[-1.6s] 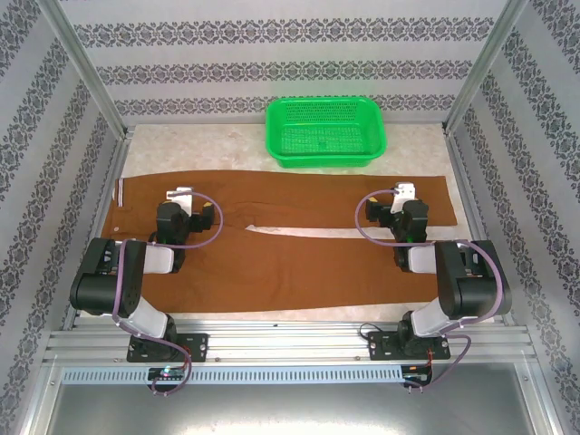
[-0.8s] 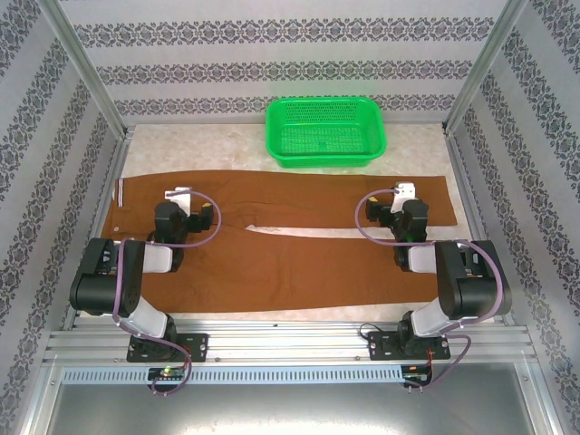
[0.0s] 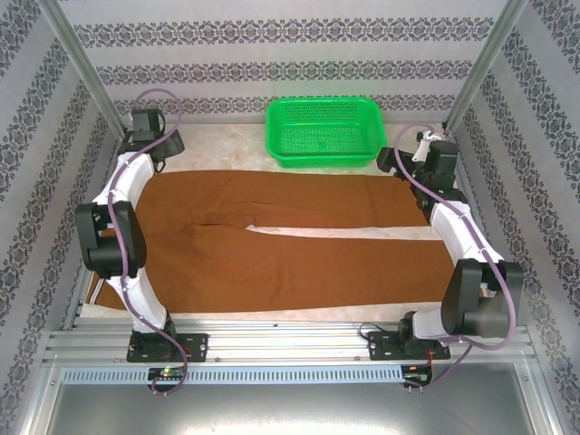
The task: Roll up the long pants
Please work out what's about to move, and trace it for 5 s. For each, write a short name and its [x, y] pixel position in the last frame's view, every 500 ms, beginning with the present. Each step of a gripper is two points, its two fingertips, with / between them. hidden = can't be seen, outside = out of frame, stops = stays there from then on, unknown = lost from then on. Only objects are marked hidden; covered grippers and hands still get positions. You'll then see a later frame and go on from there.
brown long pants: [275, 242] [275, 242] [275, 241] [275, 243] [275, 246] [275, 246] [275, 246] [275, 240] [276, 232] [270, 227] [266, 223]
robot's left gripper: [149, 149]/[173, 142] [115, 187]/[137, 170] [113, 197]/[132, 178] [127, 185]/[127, 185] [128, 195]/[129, 194] [128, 194]/[129, 193] [128, 193]/[129, 193] [130, 192]/[131, 192] [134, 161]/[135, 160] [123, 146]/[124, 145] [127, 146]/[128, 145]
robot's right gripper: [385, 152]/[413, 160] [382, 159]/[408, 170] [380, 164]/[405, 175] [381, 165]/[407, 177] [430, 161]/[455, 177] [435, 167]/[454, 183] [435, 169]/[446, 179] [437, 178]/[438, 178] [463, 150]/[463, 151] [446, 164]/[447, 164] [408, 119]/[408, 119]

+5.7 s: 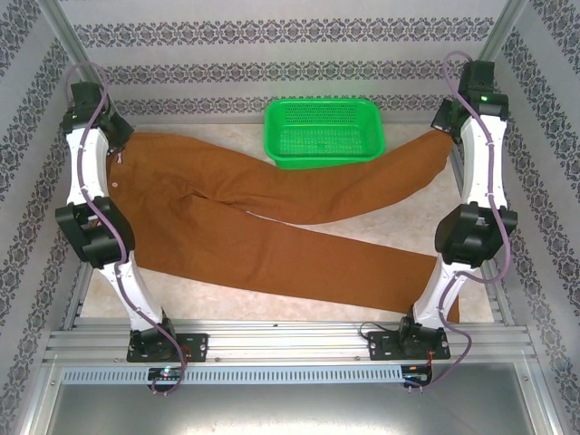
brown long pants: [267, 218] [267, 213] [269, 217] [266, 222] [266, 238] [265, 259] [264, 274] [262, 276] [261, 276] [261, 276] [263, 262]
robot's left gripper: [120, 139]/[121, 138] [119, 141]/[120, 140] [121, 144]/[122, 143] [107, 155]/[108, 154] [87, 181]/[88, 180] [76, 221]/[77, 219] [61, 283]/[54, 255] [55, 217]/[54, 210] [179, 225]/[179, 225] [189, 231]/[189, 231] [191, 214]/[191, 214]
robot's right gripper: [449, 126]/[450, 127] [462, 113]/[463, 113] [461, 125]/[461, 125] [467, 147]/[467, 148] [490, 191]/[491, 191] [499, 220]/[499, 221] [501, 260]/[504, 286] [478, 212]/[488, 229] [385, 226]/[385, 226] [373, 264]/[373, 265] [376, 251]/[376, 251]

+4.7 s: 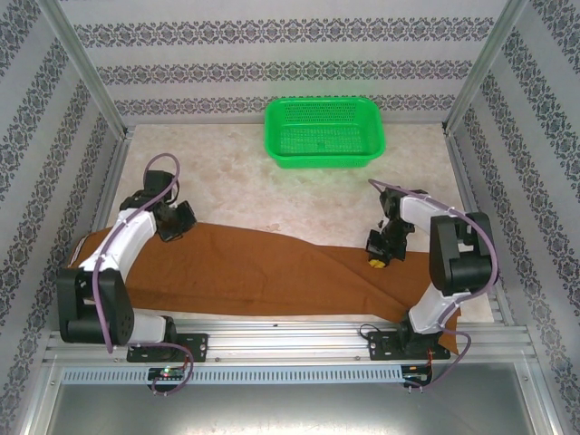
brown long pants: [261, 276] [264, 252] [266, 243] [266, 243] [266, 233] [266, 230] stops
robot's left gripper: [190, 226]/[190, 226] [189, 204]/[189, 204] [181, 183]/[181, 183] [200, 256]/[200, 256] [188, 221]/[188, 221] [187, 206]/[199, 200] [195, 209]/[204, 204] [196, 209]/[203, 205] [196, 209]/[204, 205] [176, 197]/[191, 190] [106, 254]/[119, 231]
robot's right gripper: [374, 265]/[374, 265] [378, 227]/[378, 228] [420, 200]/[421, 201] [412, 209]/[412, 209] [425, 226]/[425, 226] [434, 223]/[447, 238] [442, 212]/[455, 227] [443, 222]/[444, 223] [460, 181]/[461, 181] [417, 187]/[438, 200] [364, 183]/[385, 190]

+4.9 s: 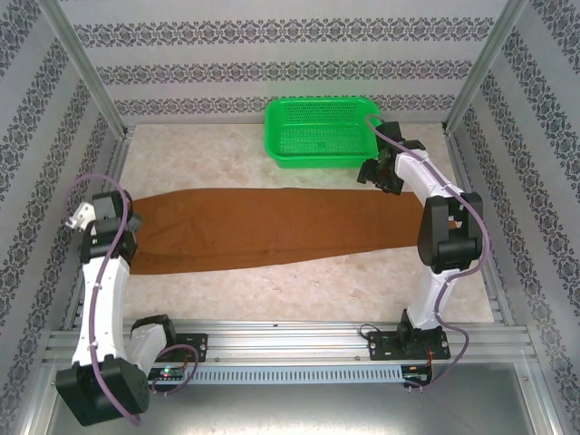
robot's left gripper: [108, 241]/[123, 219] [112, 260]/[123, 237] [123, 239]/[123, 238] [123, 158]/[123, 158] [111, 184]/[117, 176] [117, 206]/[121, 199] [95, 242]/[106, 215] [105, 247]/[115, 224] [110, 221]/[110, 220] [109, 205]/[109, 205] [108, 192]/[109, 191]
robot's right gripper: [367, 181]/[389, 188] [358, 183]/[378, 191] [354, 181]/[373, 190] [349, 187]/[367, 196] [347, 190]/[364, 200] [348, 197]/[365, 206] [352, 202]/[369, 210] [354, 211]/[372, 220] [359, 216]/[371, 222] stops

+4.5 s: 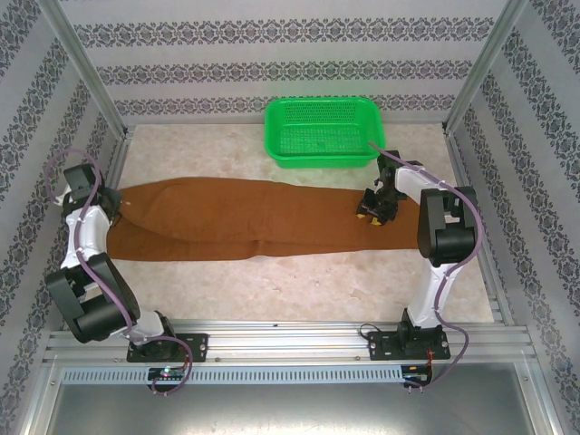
robot's left gripper: [109, 206]/[109, 206] [108, 188]/[109, 187] [101, 209]/[109, 192] [120, 198]/[130, 185] [149, 232]/[158, 221] [151, 238]/[158, 228] [147, 232]/[155, 222] [150, 235]/[158, 225] [152, 232]/[152, 232] [149, 232]/[156, 222] [183, 224]/[199, 215]
robot's right gripper: [361, 217]/[370, 222] [360, 217]/[370, 222] [359, 219]/[371, 225] [362, 225]/[375, 231] [380, 215]/[393, 220] [402, 206]/[419, 211] [436, 235]/[454, 246] [446, 237]/[463, 250] [452, 243]/[453, 243] [460, 233]/[474, 247] [417, 196]/[442, 212]

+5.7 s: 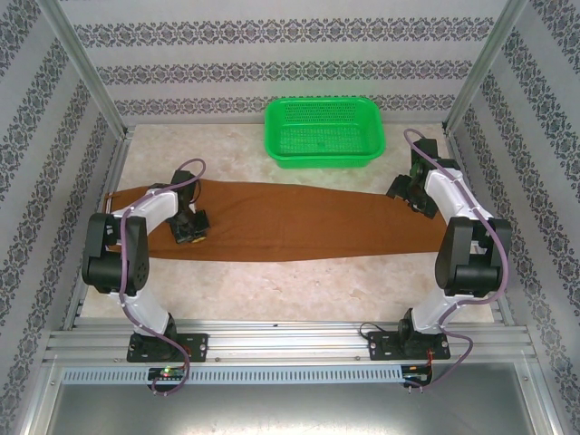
brown long pants: [269, 223] [268, 226] [267, 232] [269, 237] [270, 234] [272, 228] [274, 222] [276, 217] [273, 218] [248, 214] [233, 215]
robot's left gripper: [201, 239]/[201, 239] [192, 235]/[192, 235] [186, 249]/[186, 249] [203, 263]/[203, 263] [197, 266]/[212, 263] [197, 234]/[213, 230] [195, 207]/[211, 202] [198, 207]/[213, 202] [204, 210]/[217, 205] [203, 211]/[216, 205] [196, 209]/[209, 201]
robot's right gripper: [397, 197]/[423, 211] [397, 197]/[423, 210] [394, 202]/[419, 216] [390, 217]/[414, 229] [401, 208]/[424, 219] [417, 209]/[440, 223] [458, 226]/[481, 250] [448, 233]/[466, 254] [447, 231]/[448, 232] [350, 173]/[352, 173] [228, 196]/[246, 193]

